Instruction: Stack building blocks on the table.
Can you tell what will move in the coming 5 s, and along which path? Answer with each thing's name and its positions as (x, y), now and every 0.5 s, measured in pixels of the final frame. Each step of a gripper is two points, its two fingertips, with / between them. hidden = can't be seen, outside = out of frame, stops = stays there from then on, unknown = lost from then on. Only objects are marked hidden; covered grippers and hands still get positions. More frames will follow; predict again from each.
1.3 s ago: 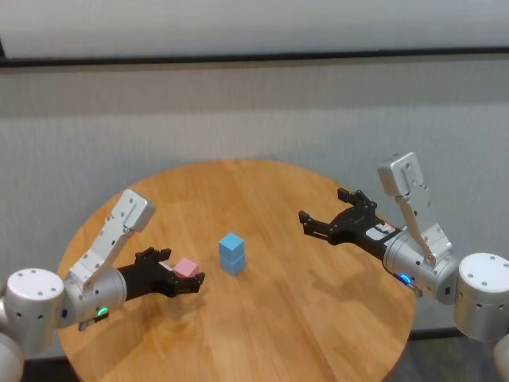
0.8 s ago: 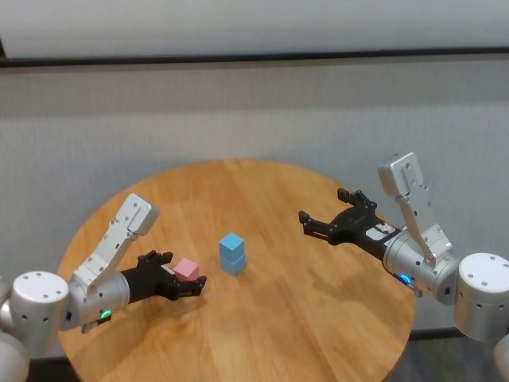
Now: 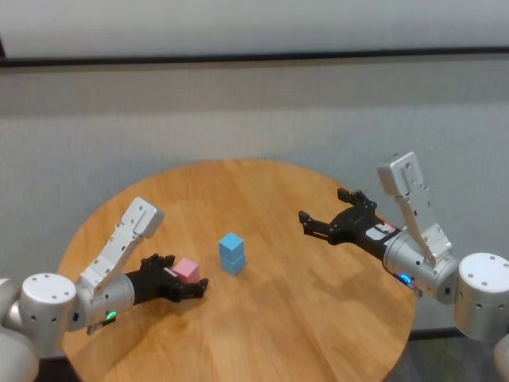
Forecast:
pink block: (186, 271) (186, 271) (181, 267) (176, 249) (186, 231) (208, 227) (224, 222) (230, 219) (231, 224) (231, 227) (231, 229)
robot's left gripper: (173, 257)/(204, 278) (176, 258)/(199, 274) (175, 257)/(190, 267) (172, 237)/(185, 247) (187, 222)/(199, 233) (208, 216)/(220, 227) (221, 211)/(233, 222) (227, 210)/(239, 221) (228, 215)/(240, 225) (227, 218)/(239, 228) (228, 220)/(240, 230)

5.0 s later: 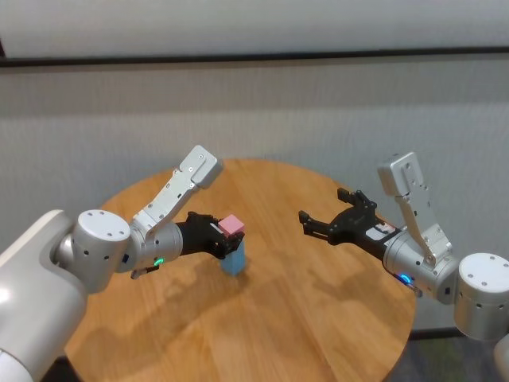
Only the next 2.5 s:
robot's left gripper: (228, 219)/(240, 230) (228, 221)/(242, 232) (224, 210)/(245, 227) (194, 188)/(226, 211) (153, 185)/(187, 207) (143, 186)/(178, 208)

